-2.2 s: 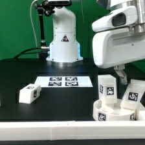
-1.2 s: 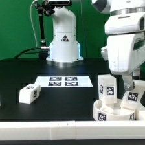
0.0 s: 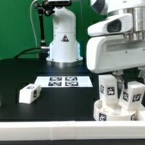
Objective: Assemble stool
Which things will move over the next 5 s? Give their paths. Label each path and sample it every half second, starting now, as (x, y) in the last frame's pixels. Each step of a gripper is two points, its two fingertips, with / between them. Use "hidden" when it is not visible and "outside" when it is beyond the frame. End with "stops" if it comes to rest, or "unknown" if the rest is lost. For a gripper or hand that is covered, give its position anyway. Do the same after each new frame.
white stool leg: (132, 97) (131, 97) (128, 97) (128, 97) (128, 97) (129, 96) (128, 97) (127, 97) stops
gripper: (126, 88)/(138, 85) (124, 87)/(139, 86) (122, 87)/(137, 87) (124, 86)/(136, 87) (127, 86)/(134, 87) (133, 85)/(133, 88) (134, 84)/(131, 89) (136, 76)/(139, 80) (128, 77)/(144, 79) (125, 76)/outside (121, 79)/outside

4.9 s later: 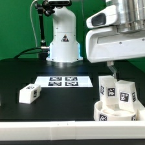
white stool leg: (109, 92) (109, 92) (109, 92) (109, 92) (108, 92) (108, 92) (108, 92) (109, 92) (109, 92) (110, 90) (111, 89)
white stool leg: (127, 97) (127, 97) (127, 97) (127, 97) (126, 98) (126, 98) (129, 97) (130, 97) (132, 97) stops
gripper: (121, 79)/outside (119, 81)/outside (128, 84)/outside (125, 88)/(140, 83) (127, 90)/(135, 87) (127, 90)/(136, 87) (126, 89)/(139, 88) (123, 88)/(138, 89) (125, 87)/(138, 89) (128, 87)/(139, 90) (132, 86)/(136, 90)

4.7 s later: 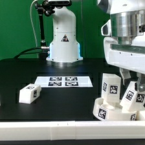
round white stool seat: (115, 111) (114, 110) (113, 109) (111, 109) (109, 109) stops
white stool leg: (111, 90) (111, 89) (111, 89) (110, 89) (108, 89) stops
white stool leg: (133, 97) (131, 97) (129, 97) (128, 96) (127, 96) stops
gripper: (130, 86)/(139, 90) (133, 87)/(135, 91) (137, 87)/(134, 91) (136, 84)/(134, 91) (111, 78)/(114, 84) (112, 78)/(115, 84) (80, 82)/(90, 86) (67, 83)/(77, 88) (58, 88)/(80, 91) (49, 87)/(72, 90) (13, 85)/(32, 88)

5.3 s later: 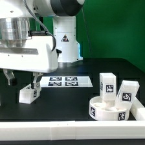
white stool leg: (30, 93) (30, 93) (30, 93) (30, 93) (30, 93) (30, 93) (30, 93) (33, 88) (45, 72) (49, 76) (60, 75)
gripper: (14, 86)/(33, 88) (6, 89)/(26, 91) (12, 92)/(33, 93) (18, 92)/(38, 92) (16, 90)/(35, 90) (18, 94)/(37, 94) (21, 96)/(36, 96) (24, 94)/(34, 94) (43, 73)/(54, 73) (42, 78)/(54, 78) (51, 78)/(64, 79)

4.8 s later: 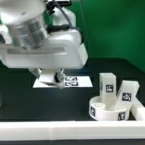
white stool leg: (52, 78) (66, 77) (76, 82) (89, 83) (92, 84) (100, 87) (99, 88) (97, 90) (97, 93) stops
gripper: (44, 80)/(56, 80) (57, 76)/(70, 76) (68, 79)/(82, 79) (77, 79)/(92, 80) (87, 80)/(102, 80) (94, 83)/(109, 83) (92, 83)/(107, 84) (91, 85)/(105, 86) (90, 90)/(105, 91) (87, 90)/(107, 91) (82, 82)/(110, 82)

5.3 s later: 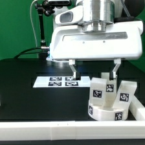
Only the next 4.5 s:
round white stool seat: (108, 109) (108, 109) (108, 109) (108, 109) (107, 109) (108, 109) (110, 109) (112, 109) stops
white stool leg: (109, 88) (109, 88) (109, 88) (109, 88) (108, 88) (110, 88) (112, 88) (114, 88) (116, 88) (116, 88)
white stool leg: (124, 97) (124, 97) (124, 97) (124, 97) (124, 97) (124, 97) (126, 97) (127, 97) stops
gripper: (81, 80)/(109, 80) (79, 82)/(108, 82) (79, 81)/(106, 81) (82, 83)/(108, 84) (88, 83)/(103, 84) (89, 83)/(102, 84) (94, 82)/(103, 86) (102, 81)/(104, 86) (105, 81)/(101, 86) (105, 81)/(99, 86)

